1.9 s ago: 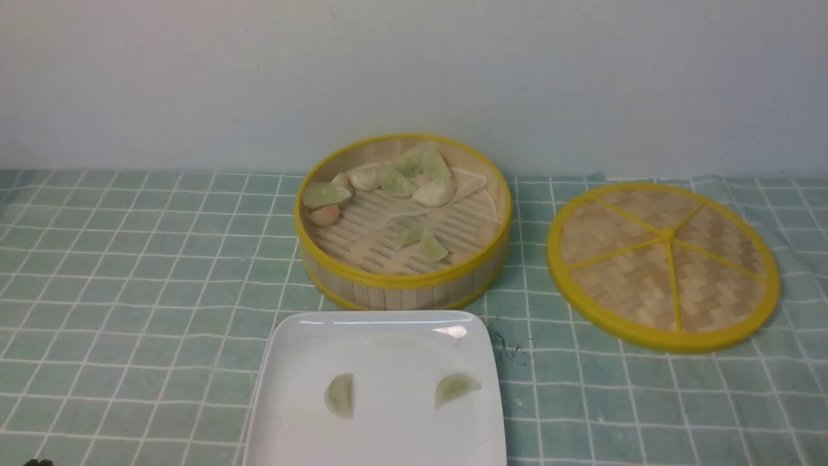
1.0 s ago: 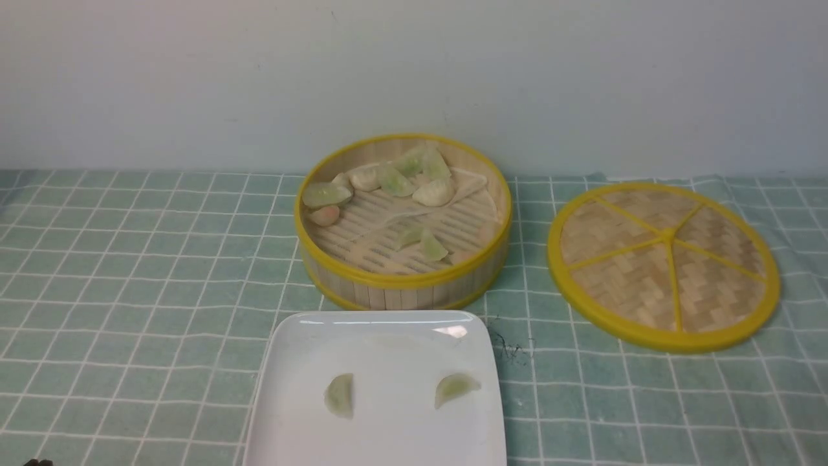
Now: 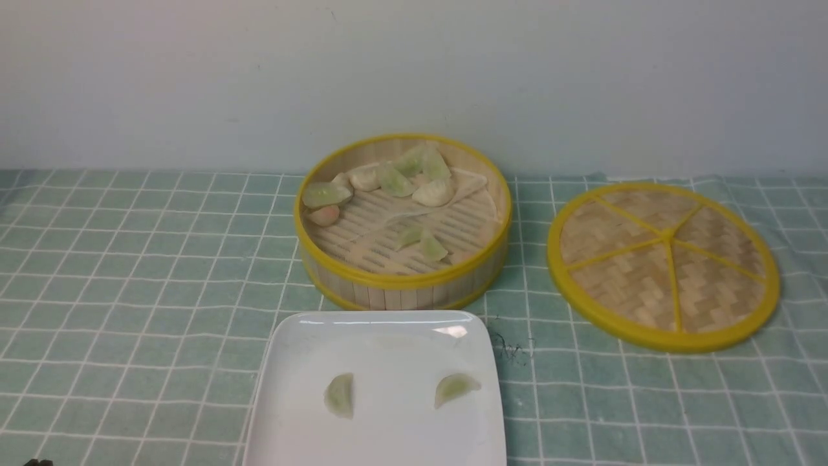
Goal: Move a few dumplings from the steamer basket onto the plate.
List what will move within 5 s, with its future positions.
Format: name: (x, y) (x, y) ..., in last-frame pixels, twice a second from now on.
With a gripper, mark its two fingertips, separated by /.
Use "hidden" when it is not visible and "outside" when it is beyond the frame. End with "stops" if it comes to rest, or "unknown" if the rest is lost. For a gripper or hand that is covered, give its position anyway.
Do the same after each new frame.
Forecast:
green dumpling: (433, 247) (433, 247) (433, 247) (433, 246) (431, 243) hidden hidden (414, 410) stops
robot's right gripper: outside (643, 142)/(643, 142) (465, 174)/(483, 166) (420, 236)/(456, 216) (426, 252)/(441, 242) (424, 141)/(442, 133) (409, 388)/(422, 372) (382, 375)/(419, 328) (394, 187)/(434, 160) (387, 243)/(418, 214) (407, 240)/(420, 226)

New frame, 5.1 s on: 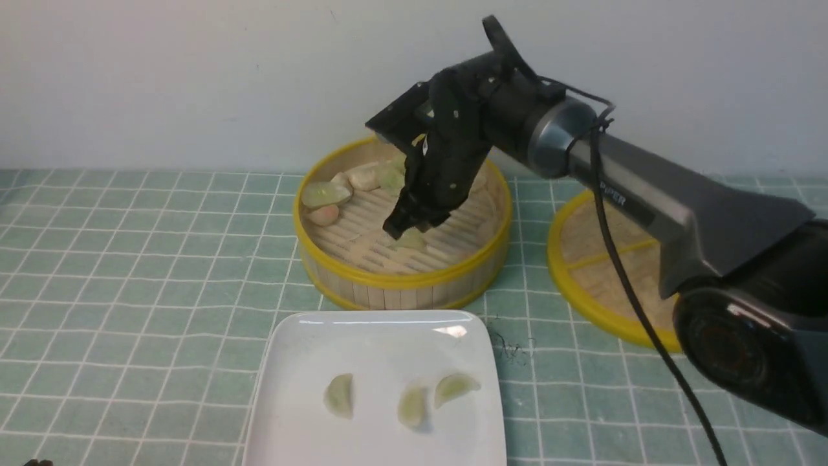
green dumpling: (410, 239) (405, 238) hidden (423, 233) (406, 168) (388, 328) (398, 357) (408, 387) stops
robot's right gripper: (420, 220)/(424, 216) (404, 175)/(405, 174) (390, 246)/(413, 220) (407, 228)/(417, 218) (386, 160)/(398, 152) (370, 323)/(382, 312) (372, 379)/(398, 354) (421, 212)/(458, 183) (449, 209)/(484, 191) (454, 238)/(487, 219) (400, 234)/(432, 218)

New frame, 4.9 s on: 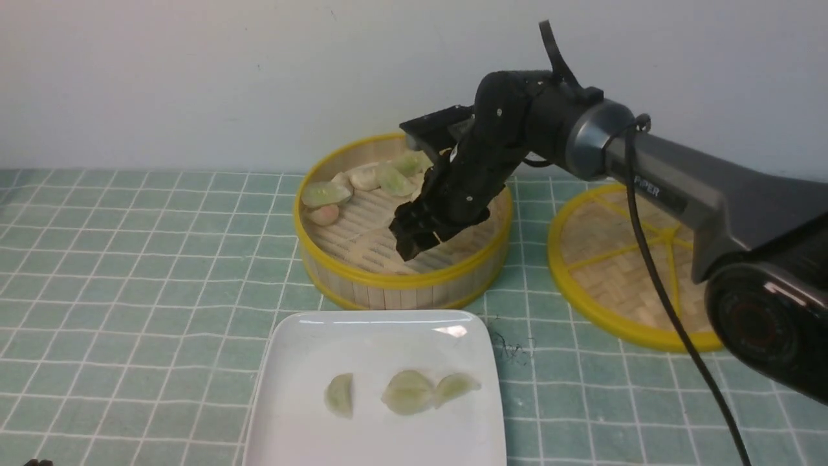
pink dumpling: (486, 233) (486, 233) (479, 237) (467, 175) (458, 169) (447, 199) (429, 200) (419, 221) (408, 242) (401, 314) (395, 398)
robot's right gripper: (406, 250)/(438, 234) (429, 211)/(460, 189) (439, 248)/(461, 228) (439, 157)/(452, 149) (430, 154)/(444, 146) (431, 214)/(444, 206) (418, 211)/(430, 202) (384, 246)/(396, 236) (393, 257)/(406, 247) (370, 233)/(384, 224) (372, 416)/(386, 402)

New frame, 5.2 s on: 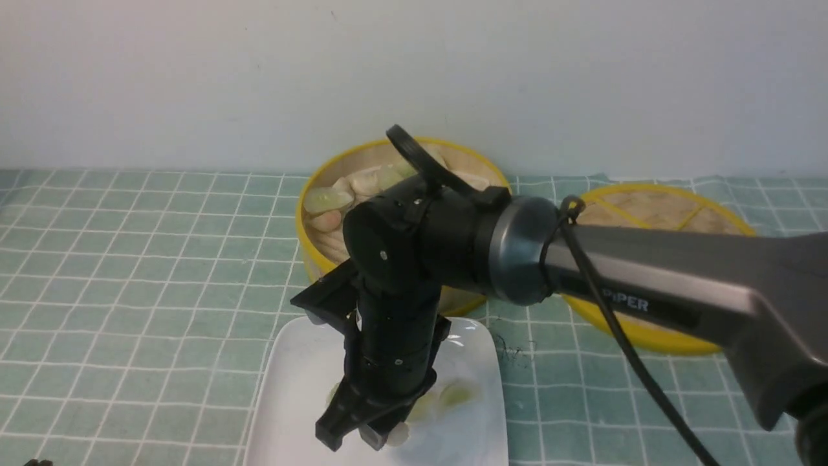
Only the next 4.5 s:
pink dumpling: (392, 432) (375, 443) (369, 447) stops
robot's right gripper: (374, 437)/(391, 419) (372, 353)/(404, 320) (680, 186)/(680, 186) (785, 297)/(786, 297) (806, 266)/(806, 266) (795, 285)/(795, 285) outside outside stops

